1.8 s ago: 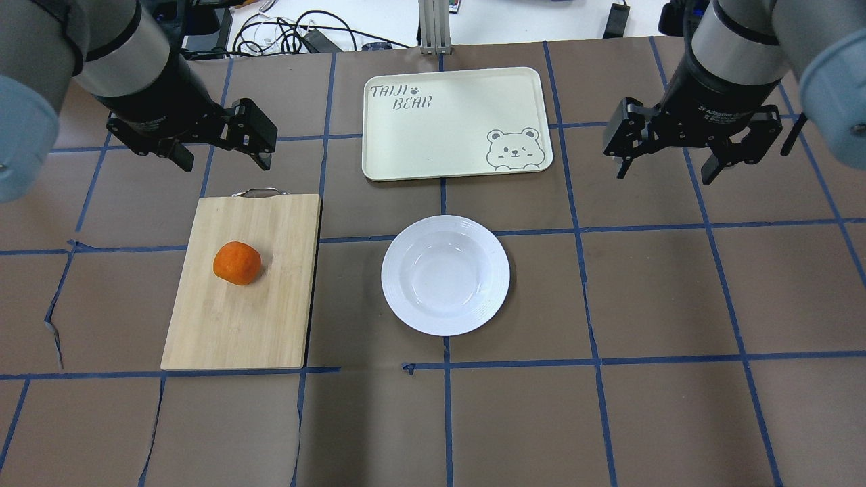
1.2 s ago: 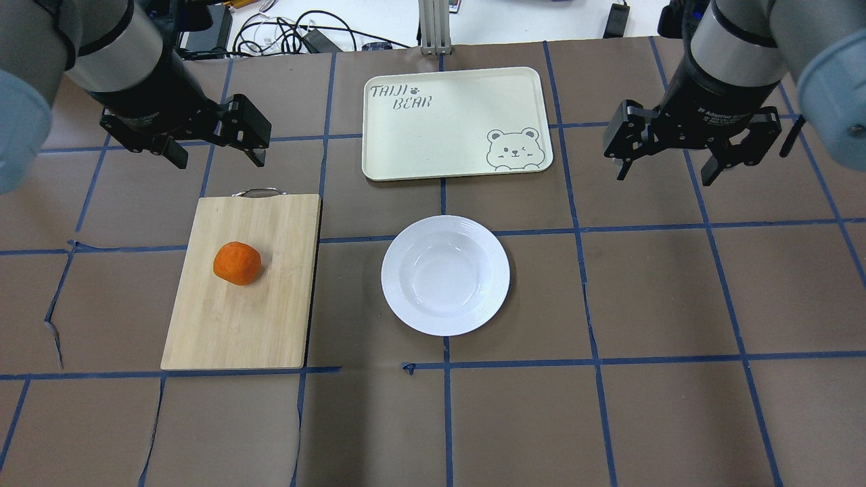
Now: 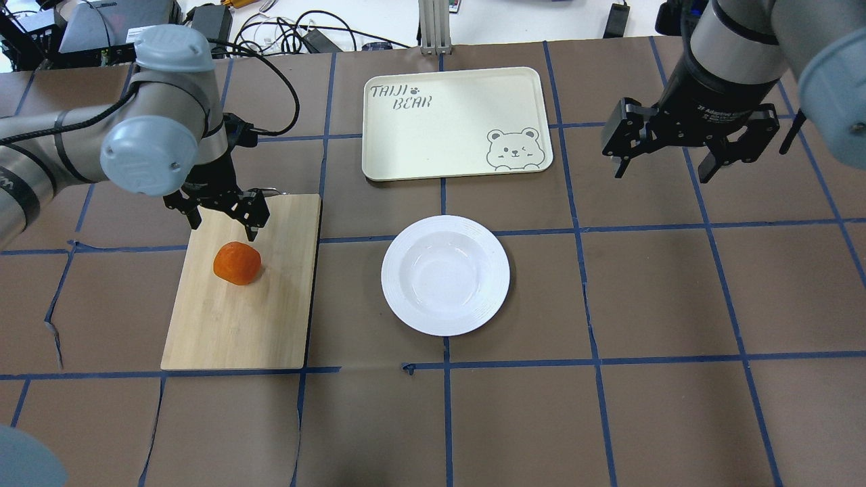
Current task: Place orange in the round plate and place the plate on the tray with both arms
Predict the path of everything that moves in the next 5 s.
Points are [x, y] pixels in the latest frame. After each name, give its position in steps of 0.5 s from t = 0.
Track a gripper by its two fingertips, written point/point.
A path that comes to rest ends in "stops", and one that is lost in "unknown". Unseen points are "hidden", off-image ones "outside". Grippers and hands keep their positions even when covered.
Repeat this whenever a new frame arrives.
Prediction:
orange: [237, 262] [237, 263] [244, 257] [288, 248] [386, 263] [436, 277] [433, 283] [442, 285] [444, 287] [438, 288] [437, 288]
robot's left gripper: [201, 224]/[252, 235] [219, 249]/[266, 262] [225, 254]/[261, 263] [272, 242]/[310, 242] [389, 269]/[425, 255] [428, 287]/[466, 272] [359, 217]/[413, 204] [273, 136]/[346, 132] [251, 123]/[326, 122] [202, 114]/[274, 113] [193, 124]/[266, 124]
robot's right gripper: [621, 171]/[698, 176] [620, 171]/[697, 176] [619, 174]/[696, 179] [618, 172]/[695, 177] [618, 172]/[694, 177] [618, 173]/[694, 178] [618, 173]/[694, 178] [619, 178]/[695, 182] [612, 184]/[684, 190] [567, 168]/[625, 177] [514, 178]/[559, 189]

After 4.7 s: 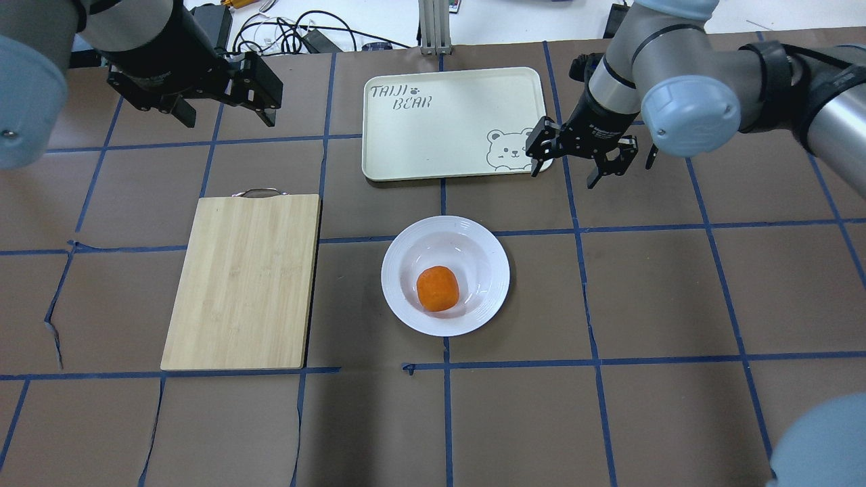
orange: [437, 288] [437, 288] [437, 288] [437, 288] [436, 288] [432, 281] [427, 262] [424, 235] [427, 184] [430, 133] [432, 97]
white round plate: [445, 275] [445, 275] [445, 275] [445, 275] [445, 275] [443, 273] [442, 266] [441, 249] [442, 201] [443, 152] [444, 117]
robot's right gripper: [539, 171]/[591, 182] [501, 191]/[543, 200] [484, 210]/[524, 217] [472, 227]/[507, 233] [469, 237]/[492, 240] [470, 247]/[489, 249] [471, 250]/[485, 252] [476, 243]/[479, 243] [477, 194]/[480, 195] [482, 127]/[484, 128] [476, 104]/[478, 105]

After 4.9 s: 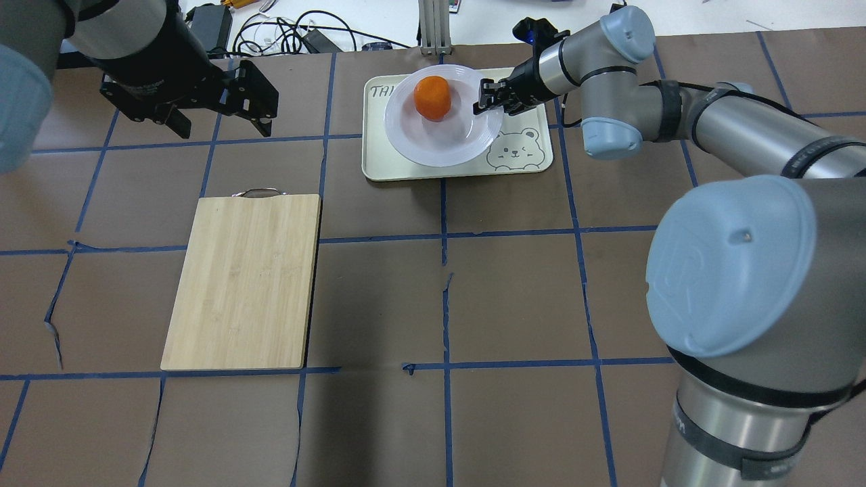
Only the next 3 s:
robot's right gripper: [477, 104]/[479, 105] [476, 110]/[479, 111] [479, 116]/[485, 118] [488, 93]/[520, 105] [536, 90]/[587, 103] [582, 122]/[650, 131] [603, 151]/[678, 158]

